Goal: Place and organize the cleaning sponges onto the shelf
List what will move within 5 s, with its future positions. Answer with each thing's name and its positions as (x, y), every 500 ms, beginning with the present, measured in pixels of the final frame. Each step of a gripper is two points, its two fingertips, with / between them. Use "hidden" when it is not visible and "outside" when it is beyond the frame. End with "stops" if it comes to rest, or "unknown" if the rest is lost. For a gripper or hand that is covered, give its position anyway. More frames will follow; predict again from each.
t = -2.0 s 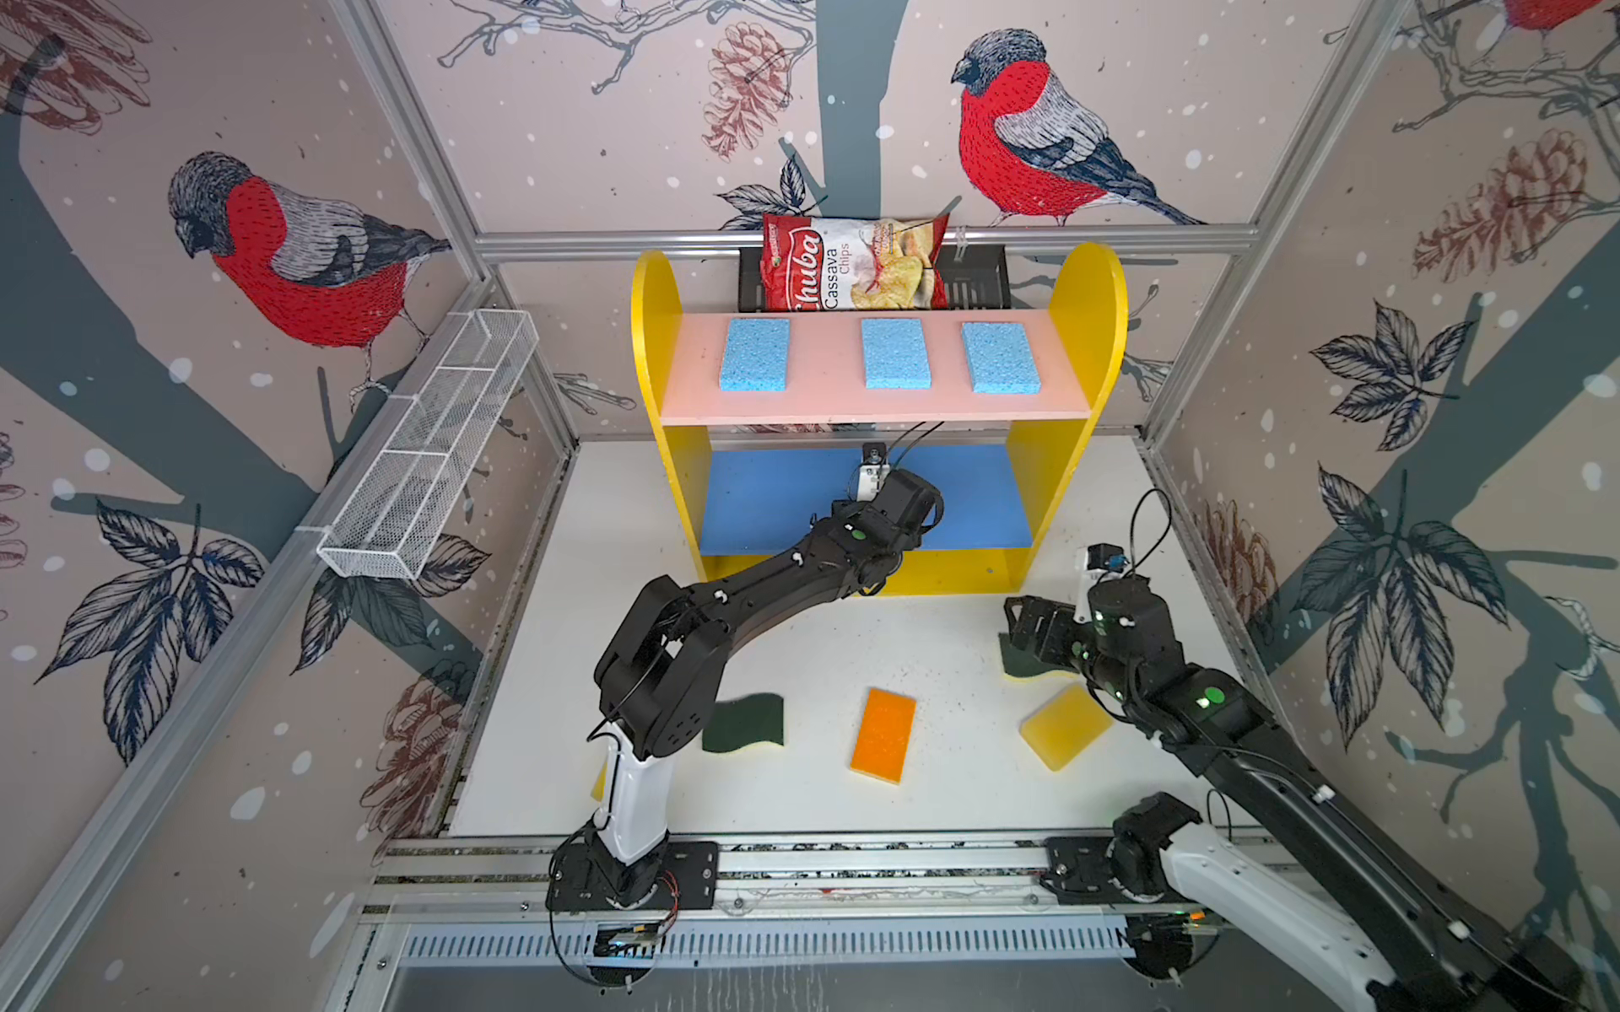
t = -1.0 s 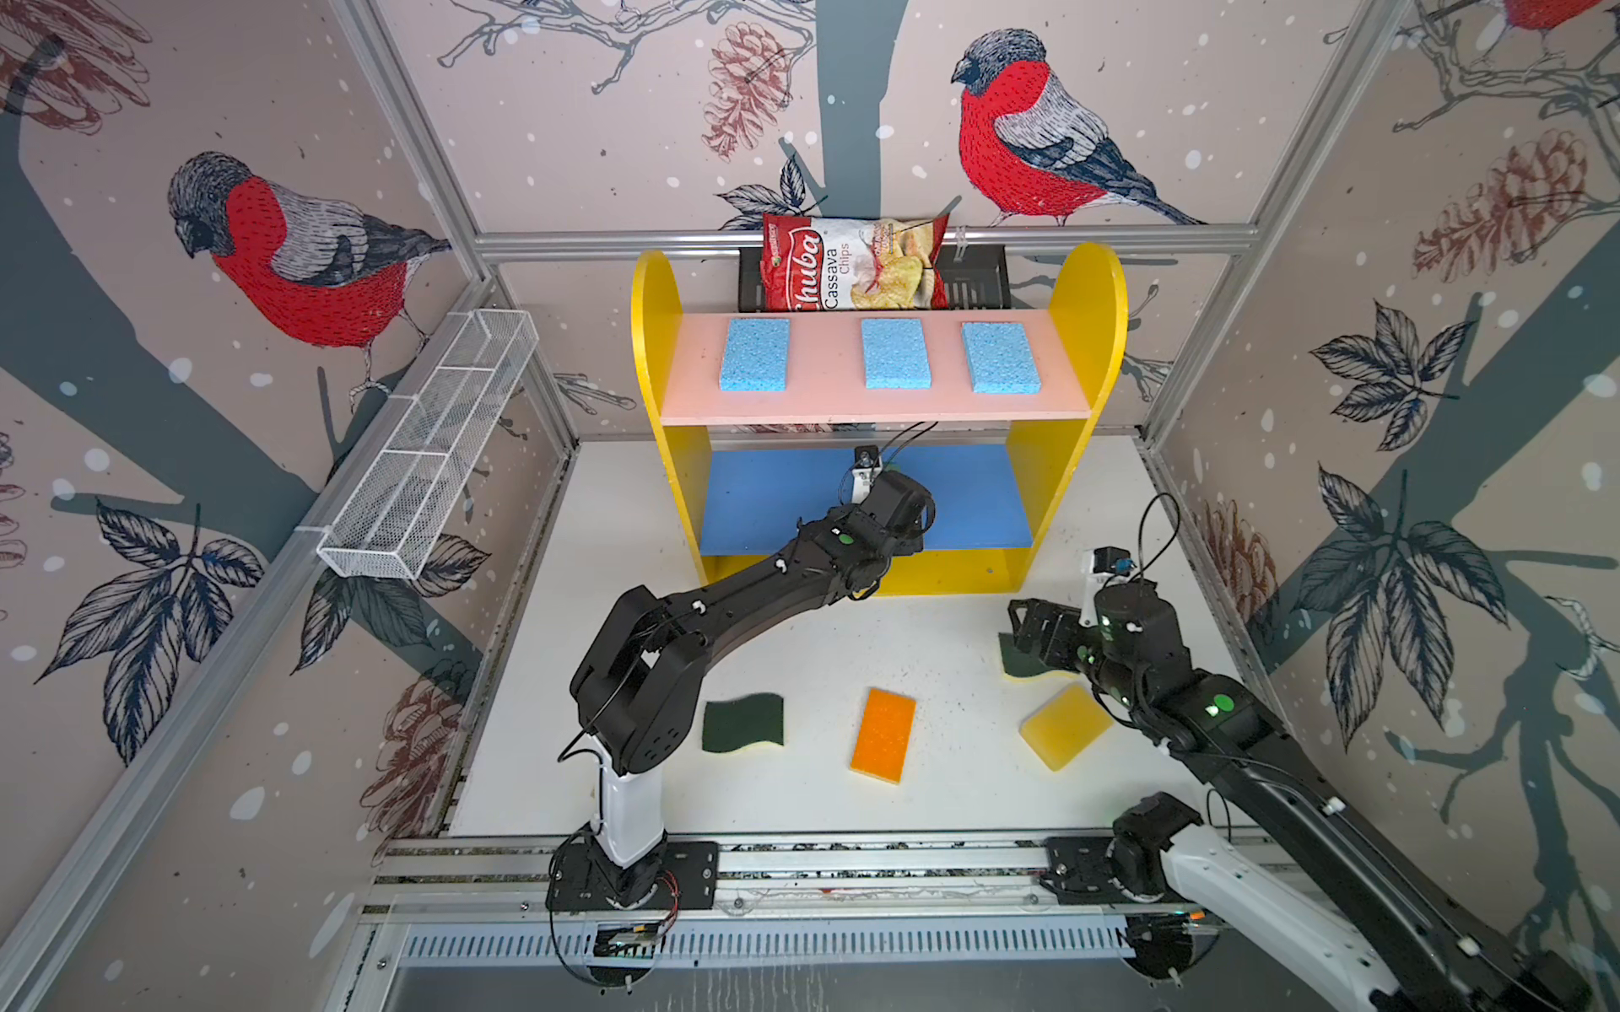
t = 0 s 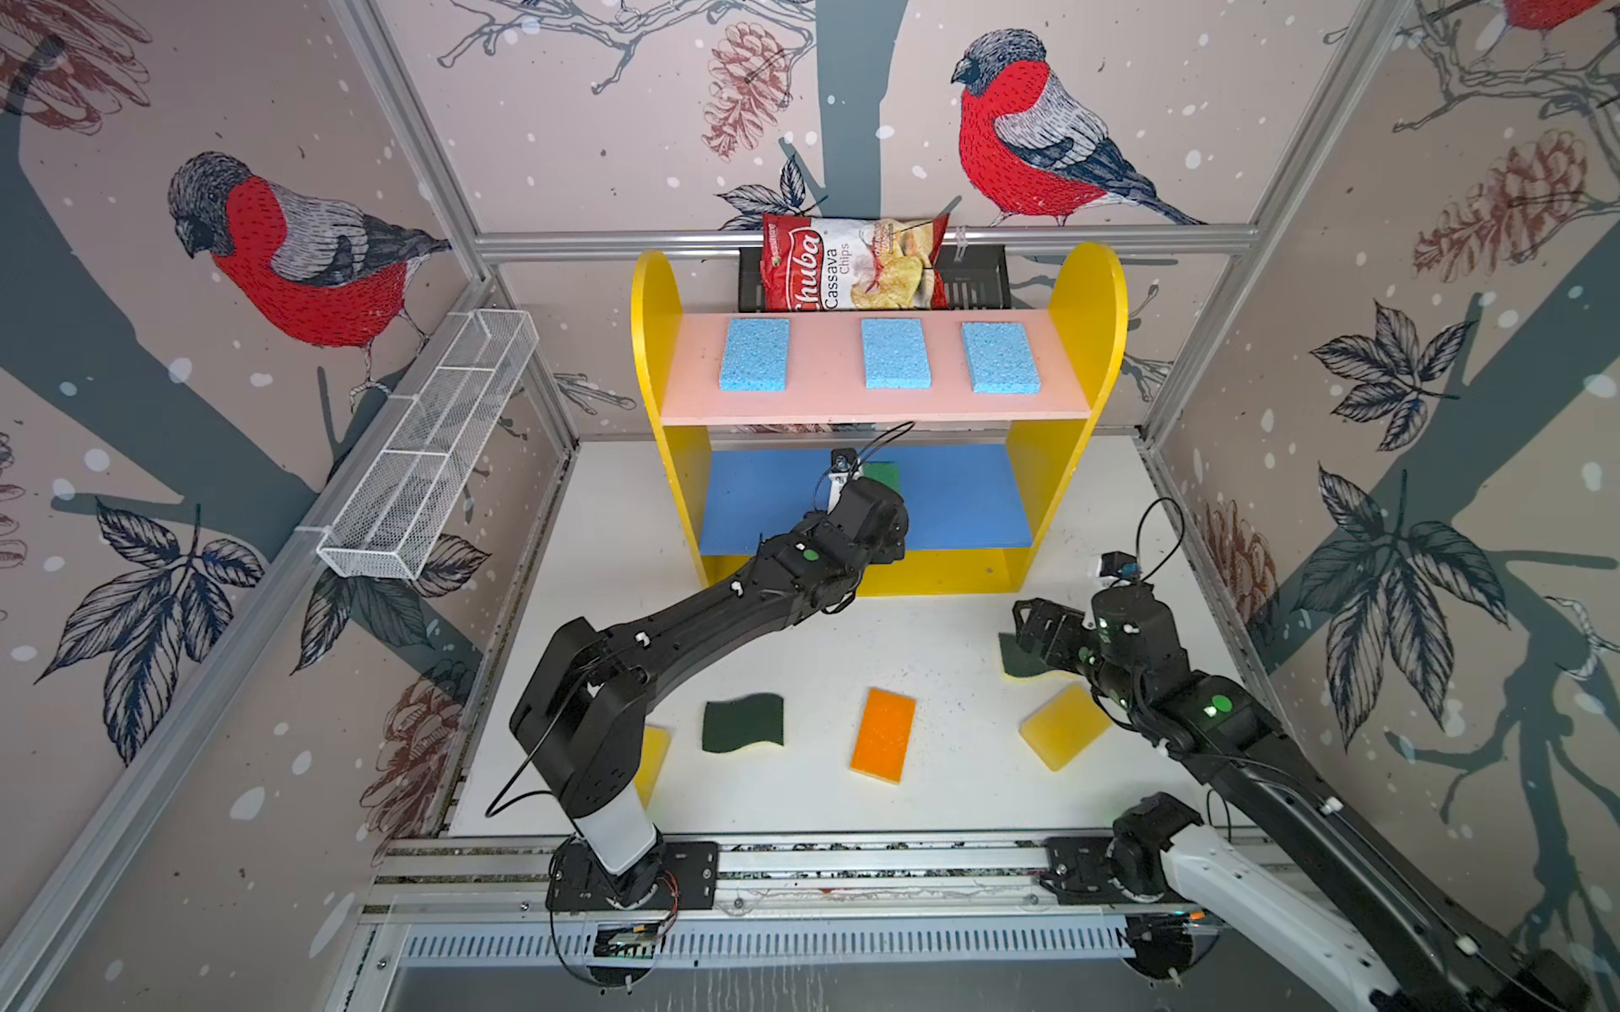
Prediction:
yellow sponge: (1063, 726) (1063, 726) (1063, 726) (1063, 726) (1063, 726) (1063, 726) (1063, 726) (1063, 726) hidden (1056, 701) (1035, 668)
robot's left gripper: (837, 519)/(891, 516) (798, 554)/(855, 555) (792, 593)/(848, 599) (779, 610)/(834, 618) (782, 609)/(837, 617) (781, 610)/(836, 615) (775, 619)/(829, 622) (774, 622)/(828, 624) (774, 616)/(828, 617) (767, 602)/(823, 603) (762, 597)/(818, 598)
robot's right gripper: (1016, 606)/(1077, 625) (1015, 626)/(1078, 658) (1022, 689)/(1082, 737) (1015, 725)/(1073, 778) (1027, 715)/(1081, 768) (1023, 720)/(1078, 769) (1029, 722)/(1084, 770) (1041, 728)/(1089, 767) (1046, 735)/(1089, 766) (1022, 733)/(1064, 759) (998, 696)/(1042, 712)

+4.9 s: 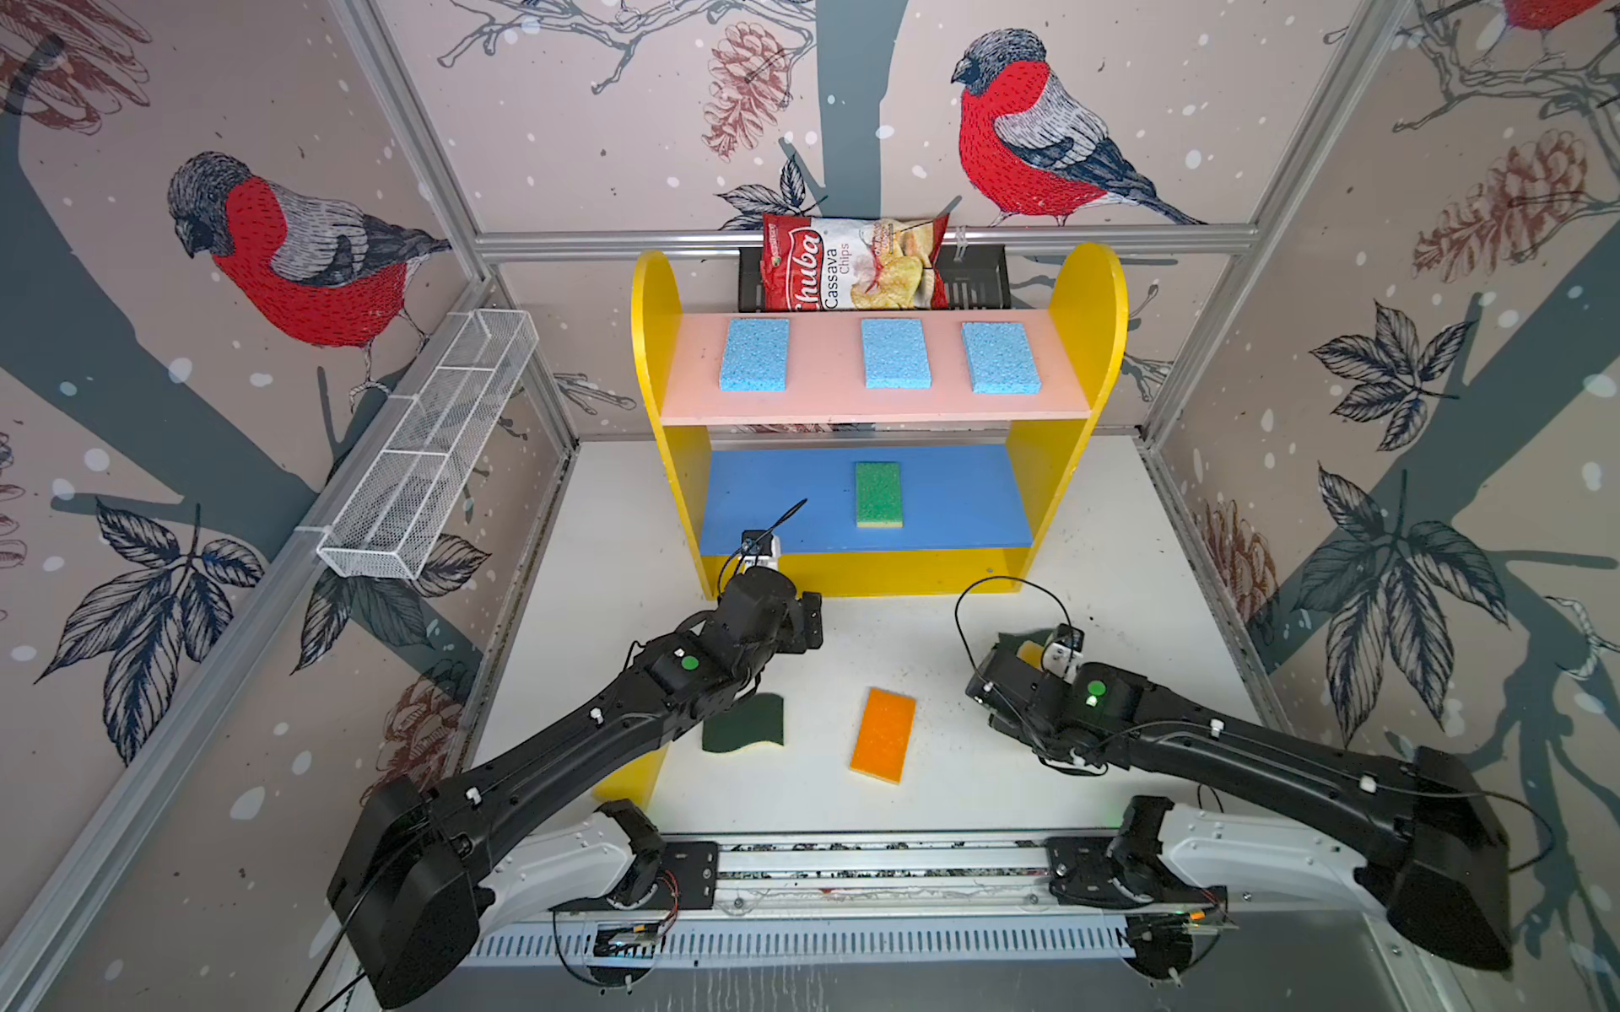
yellow sponge: (1035, 668) hidden (990, 549) (981, 524) (977, 504) (977, 493) (977, 490) (977, 488) hidden hidden hidden
robot's right gripper: (1004, 703)/(1047, 722) (974, 641)/(1020, 646) (969, 587)/(1013, 587) (967, 554)/(1009, 552) (960, 535)/(1000, 533) (960, 524)/(999, 521) (959, 519)/(997, 517) stops

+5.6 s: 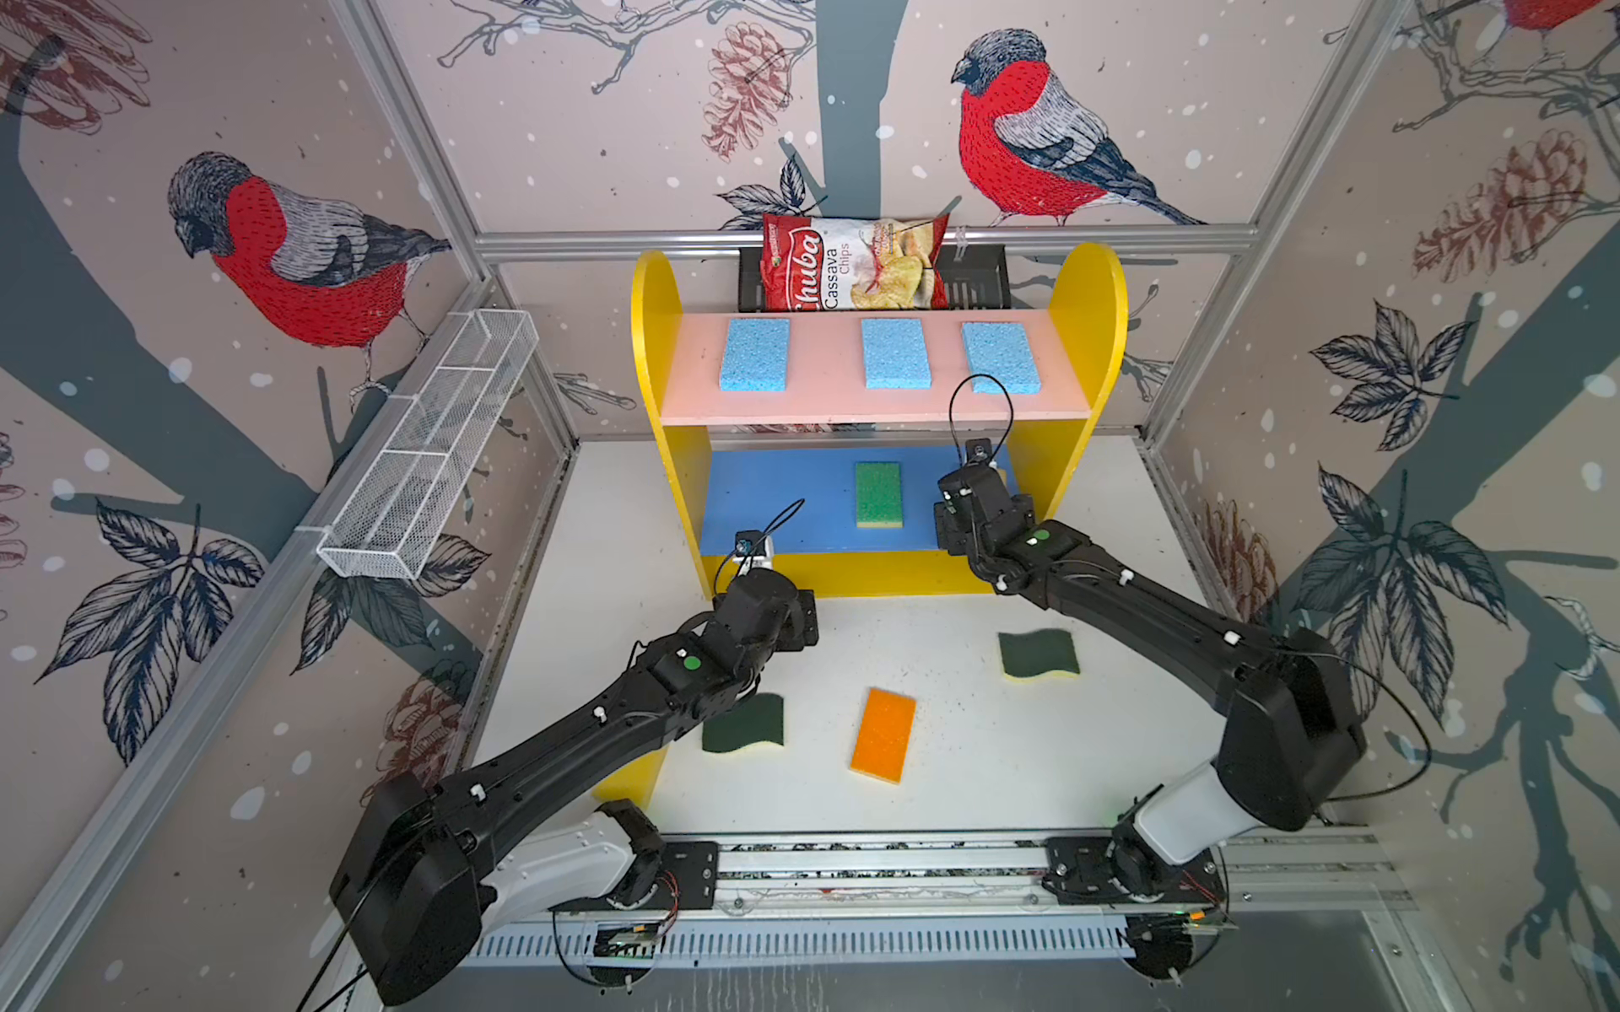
robot's left gripper: (756, 597)/(811, 595) (750, 600)/(806, 598) (746, 601)/(802, 599) (746, 599)/(802, 597) (749, 597)/(805, 595) (748, 597)/(804, 596) (745, 598)/(801, 595) (745, 598)/(801, 596) (742, 597)/(799, 595) (710, 621)/(769, 609) (640, 673)/(695, 635)
robot's right gripper: (950, 510)/(1007, 505) (959, 517)/(1019, 514) (955, 517)/(1021, 517) (954, 518)/(1018, 519) (953, 512)/(1007, 513) (958, 518)/(1005, 516) (952, 516)/(998, 512) (943, 515)/(993, 510) (933, 520)/(994, 512) (937, 536)/(1005, 528) (950, 575)/(1016, 568)

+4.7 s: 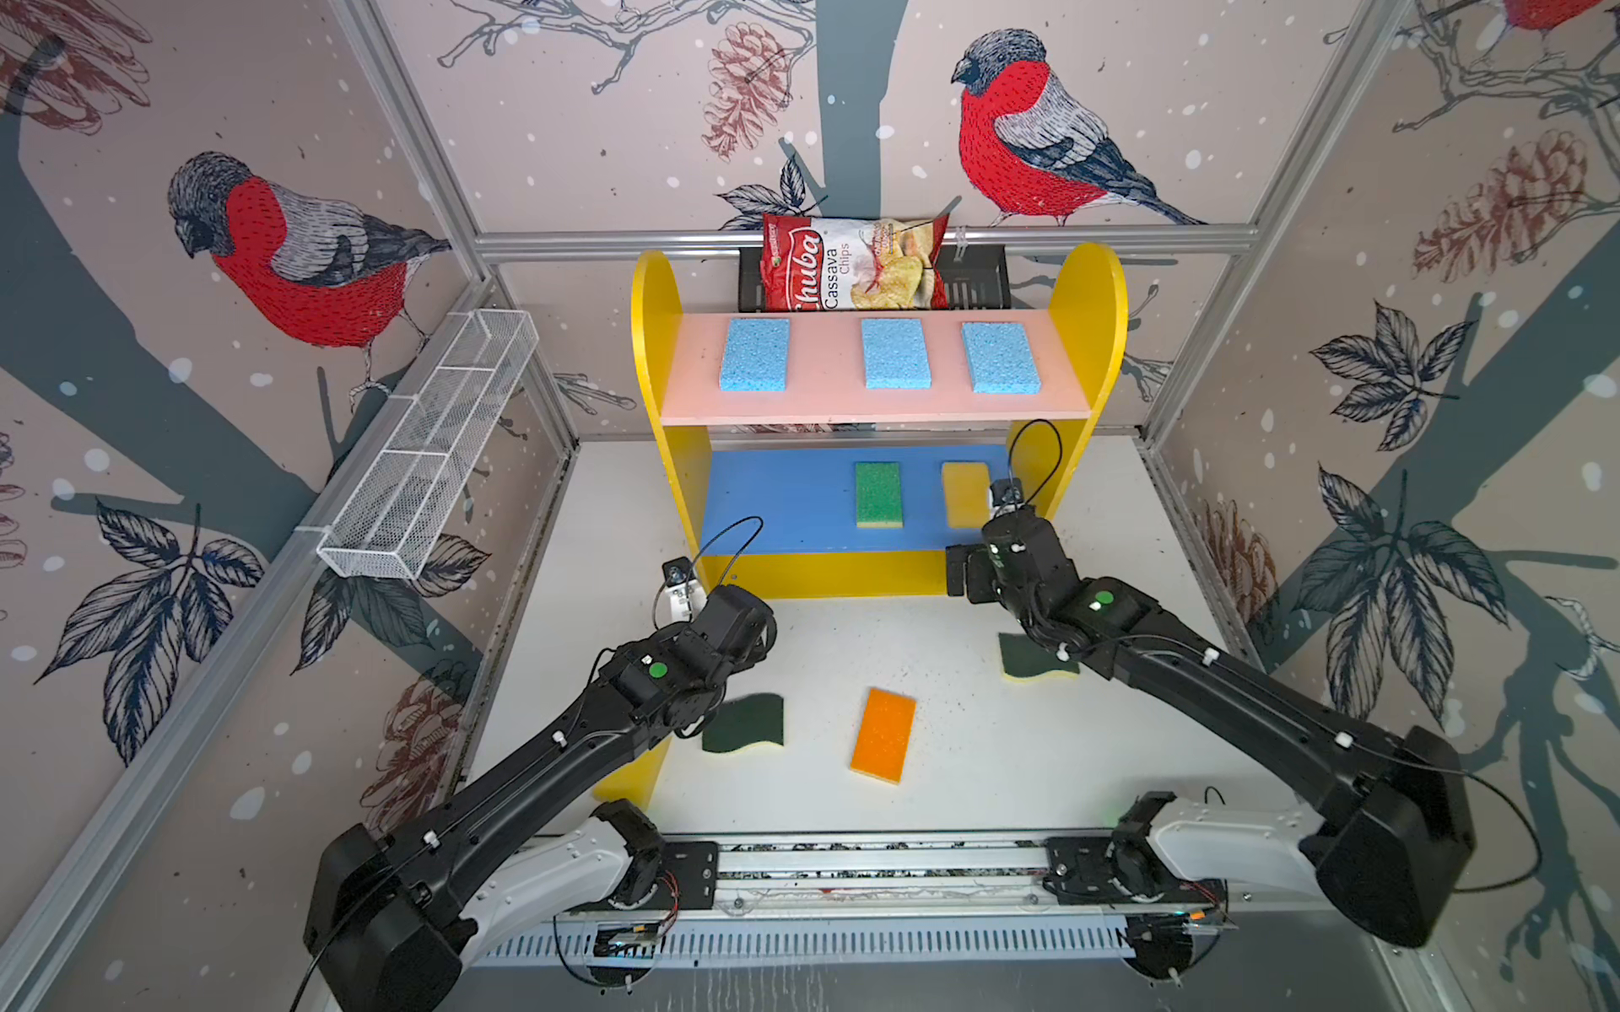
yellow sponge: (633, 764) (633, 764) (633, 764) (633, 764) (641, 740) (650, 707) (653, 692) (653, 691) (663, 684) (678, 677) (687, 681)
robot's left gripper: (682, 641)/(741, 621) (625, 695)/(676, 650) (637, 741)/(675, 697) (634, 756)/(671, 712) (643, 731)/(674, 692) (656, 677)/(685, 641) (630, 664)/(668, 621) (601, 709)/(634, 663) (623, 702)/(655, 657) (660, 698)/(692, 656) (675, 703)/(719, 666)
robot's right gripper: (950, 551)/(1018, 544) (949, 588)/(1013, 581) (947, 592)/(1008, 587) stops

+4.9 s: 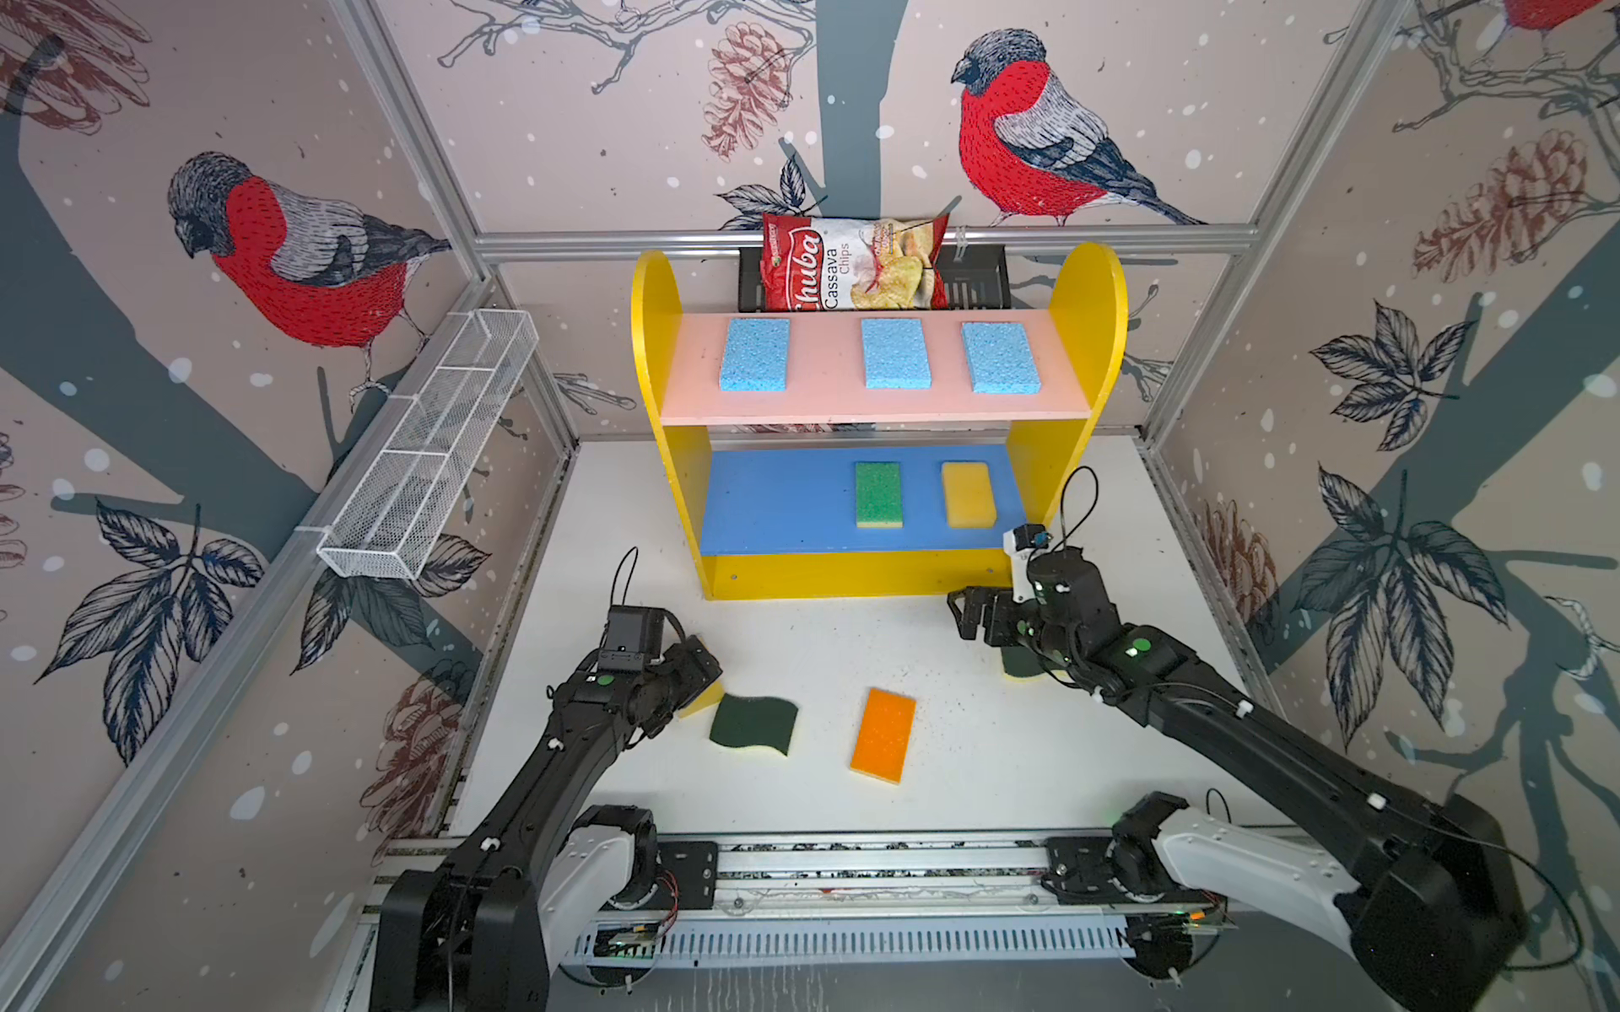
robot's left gripper: (674, 702)/(715, 663) (669, 712)/(718, 676) (670, 714)/(721, 682) (675, 707)/(727, 680) (679, 712)/(730, 689) (682, 702)/(726, 680) (683, 698)/(722, 681) (682, 694)/(720, 678) (699, 656)/(740, 643) (734, 612)/(776, 606) (737, 566)/(779, 564)

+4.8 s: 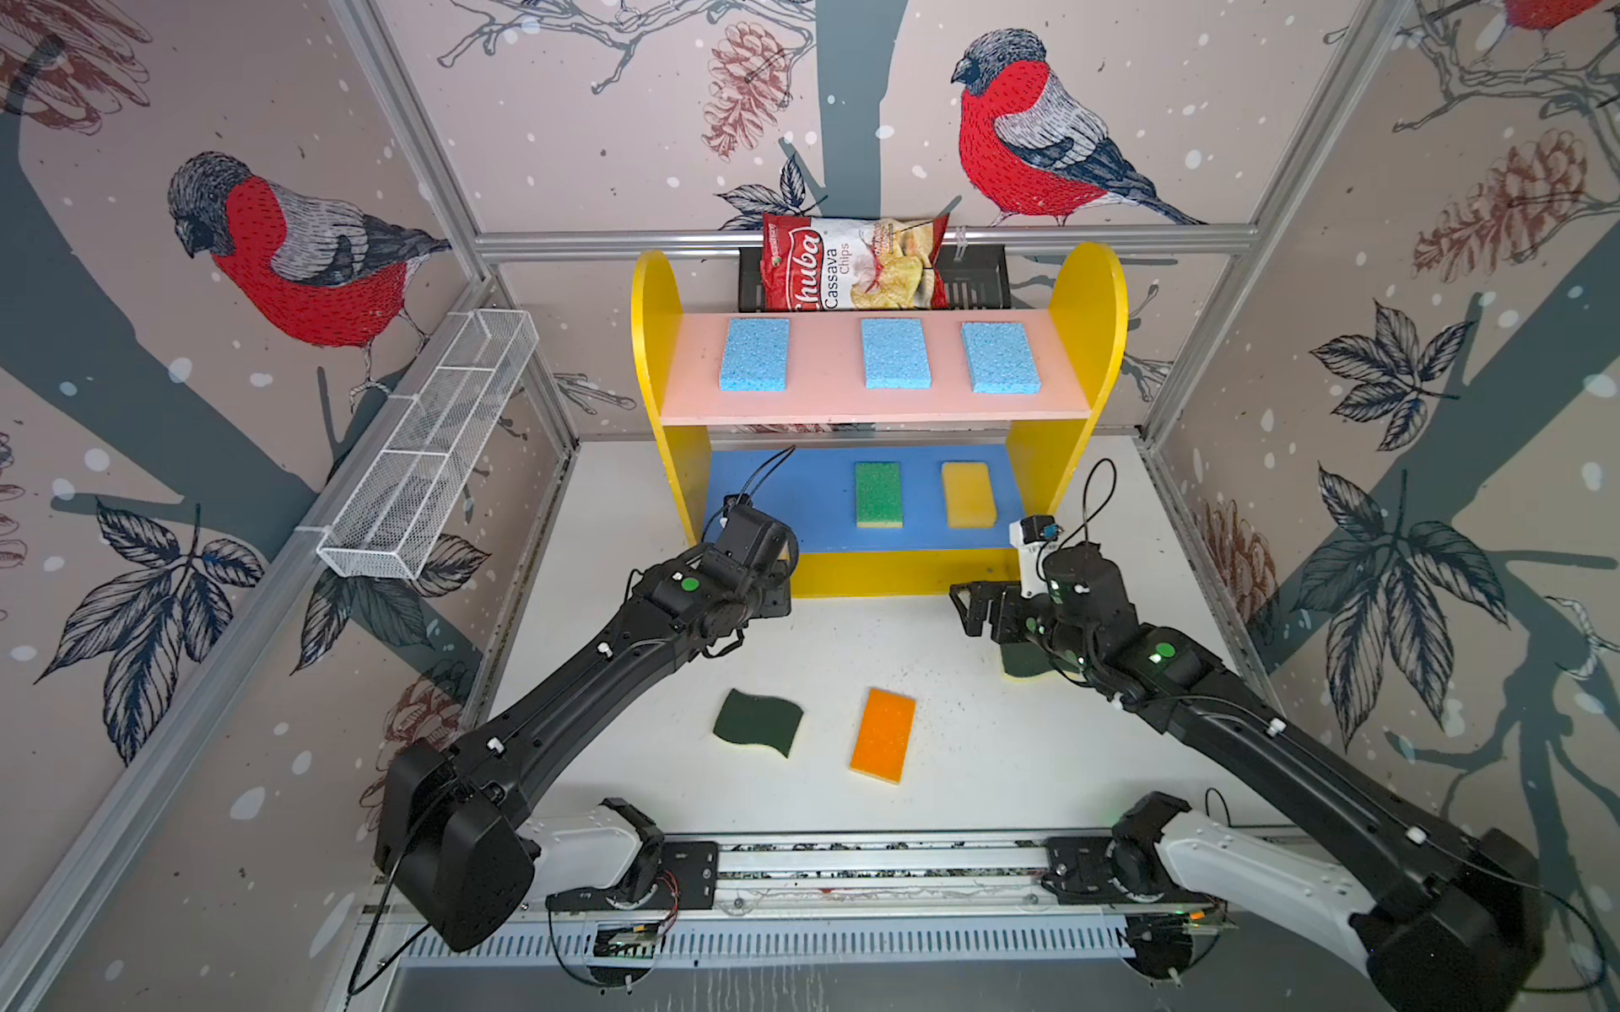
robot's left gripper: (738, 584)/(780, 581) (735, 545)/(778, 543) (723, 532)/(764, 529) (721, 527)/(762, 523) (732, 526)/(772, 522) (745, 517)/(785, 514) stops

